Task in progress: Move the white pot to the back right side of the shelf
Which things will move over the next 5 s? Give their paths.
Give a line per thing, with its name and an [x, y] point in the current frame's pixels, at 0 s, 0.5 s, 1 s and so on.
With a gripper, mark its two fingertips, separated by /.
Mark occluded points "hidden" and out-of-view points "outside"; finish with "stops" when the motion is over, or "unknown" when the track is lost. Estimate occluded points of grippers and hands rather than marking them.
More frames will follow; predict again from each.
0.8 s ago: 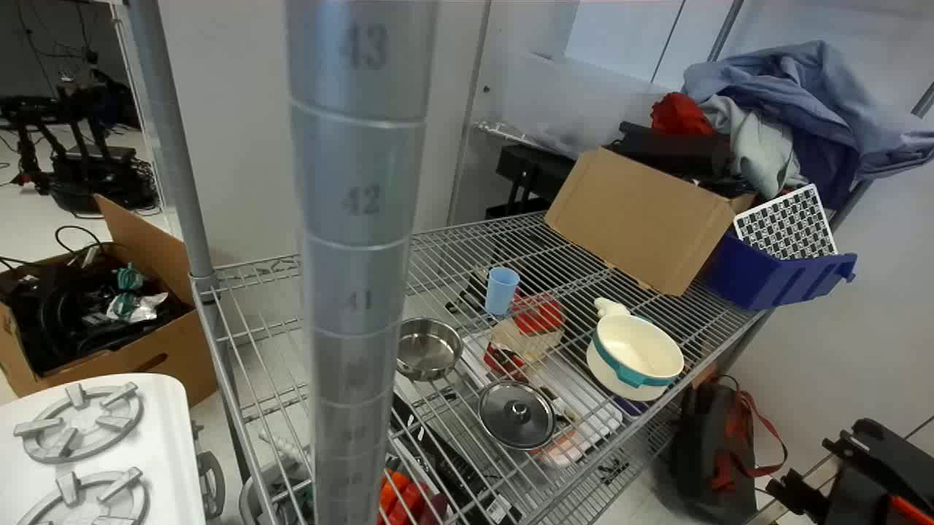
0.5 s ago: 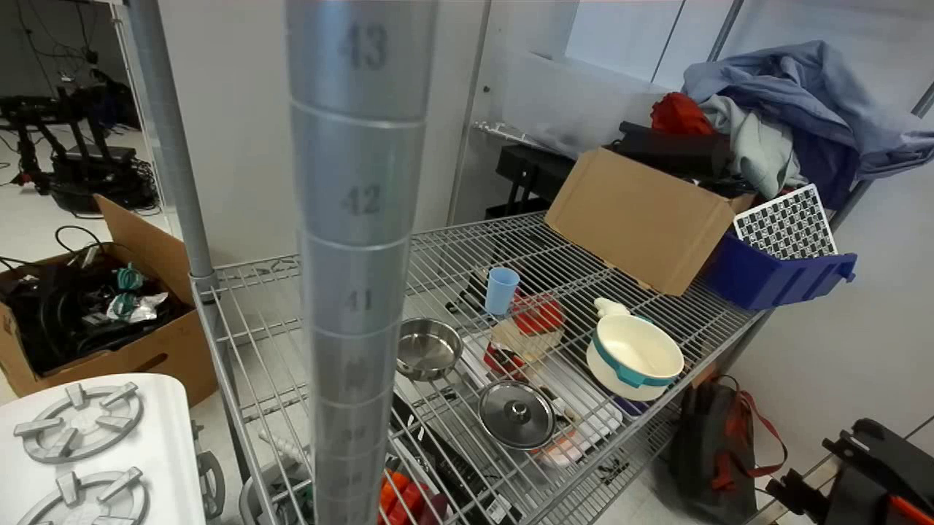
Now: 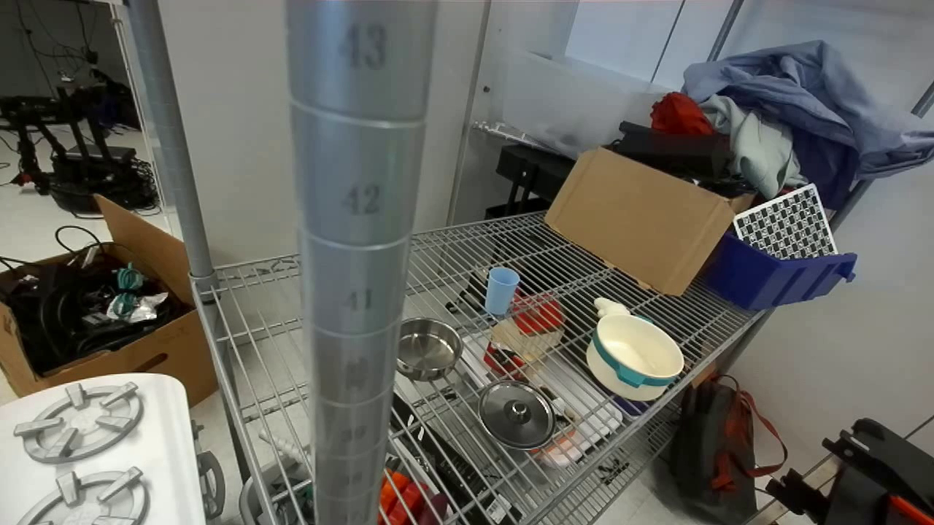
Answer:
white pot with teal band: [635, 357] [635, 357] [635, 357] [635, 357] [635, 357] [635, 357] [634, 341] [632, 302] [625, 267] [604, 250] [591, 249]
gripper: outside outside [905, 338]/[848, 365] [831, 334]/[771, 348] [756, 330]/[699, 334] [700, 361]/[651, 364] [669, 370]/[651, 370] [664, 346]/[660, 346] [658, 273]/[655, 273] [630, 273]/[627, 273] [615, 262]/[613, 261]

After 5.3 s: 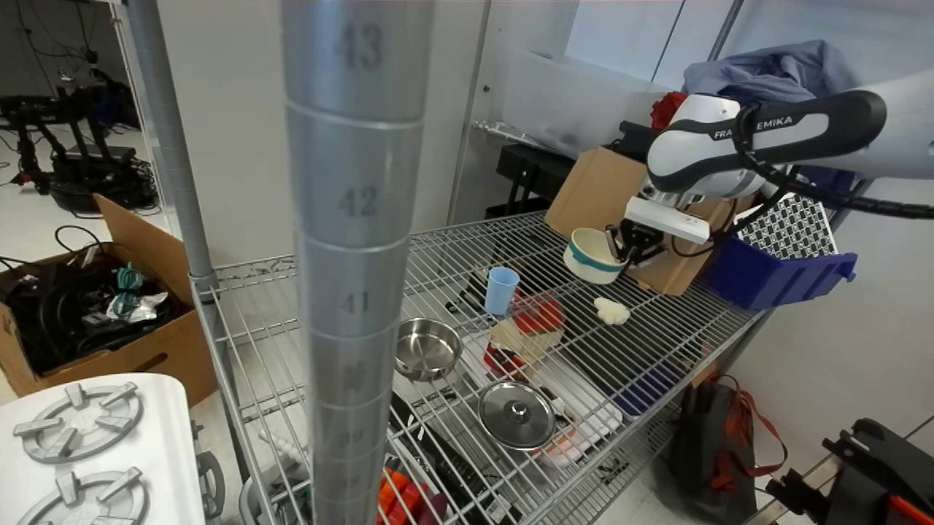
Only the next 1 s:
gripper: [620, 275]/[617, 274] [620, 274]/[604, 269] [612, 231]/[573, 217]

